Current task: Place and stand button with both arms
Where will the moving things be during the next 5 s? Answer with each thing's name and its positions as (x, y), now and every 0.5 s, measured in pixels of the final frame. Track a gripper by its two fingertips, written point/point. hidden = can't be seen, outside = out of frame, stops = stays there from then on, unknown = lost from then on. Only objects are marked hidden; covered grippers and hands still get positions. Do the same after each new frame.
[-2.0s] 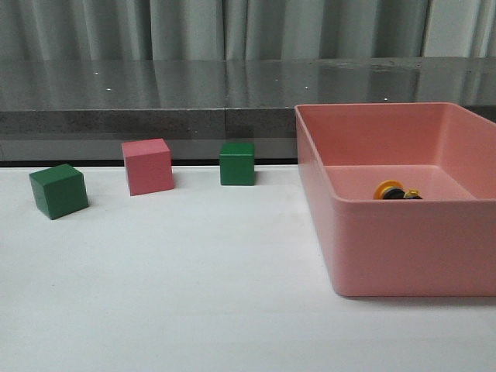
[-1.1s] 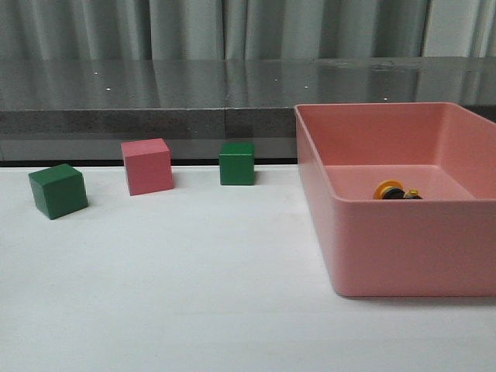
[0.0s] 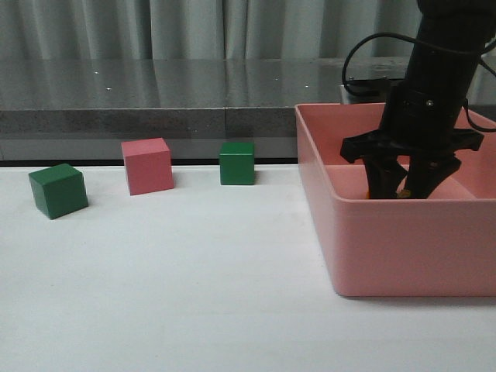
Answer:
yellow-capped push button: (396, 198) (382, 132) (205, 95) (178, 204) (181, 226) stops
robot's right gripper: (383, 215)/(415, 210) (374, 139)/(397, 136) (192, 104)/(202, 94) (181, 218)/(185, 201) (165, 203)/(179, 170) (248, 56)/(248, 56) outside outside outside outside outside

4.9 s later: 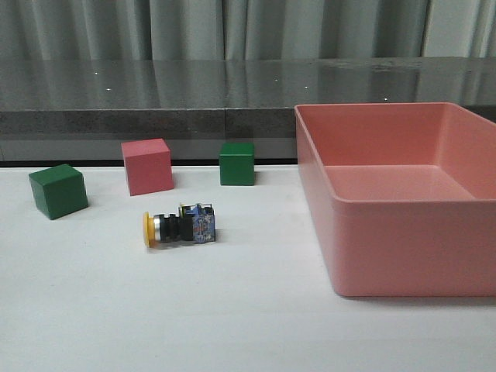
robot's left gripper: outside outside outside outside outside (15, 51)/(68, 69) (70, 101)/(112, 125) (133, 110)/(135, 126) (145, 143)/(148, 156) (164, 196)/(161, 219) (178, 230)/(178, 251)

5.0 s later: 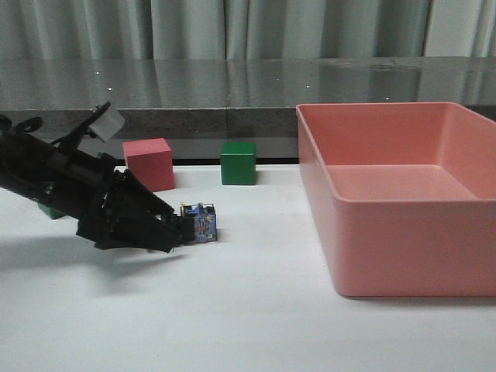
yellow-capped push button: (181, 226) (166, 180) (142, 154) (104, 167) (104, 205) (110, 214) (114, 222) stops
robot's left gripper: (178, 230)/(178, 251) (175, 233)/(171, 245) (149, 134)/(140, 151) (104, 145)/(87, 163) (106, 184)/(88, 202) (109, 195)/(92, 213) (118, 188)/(84, 224) (59, 98)/(54, 107) outside outside outside

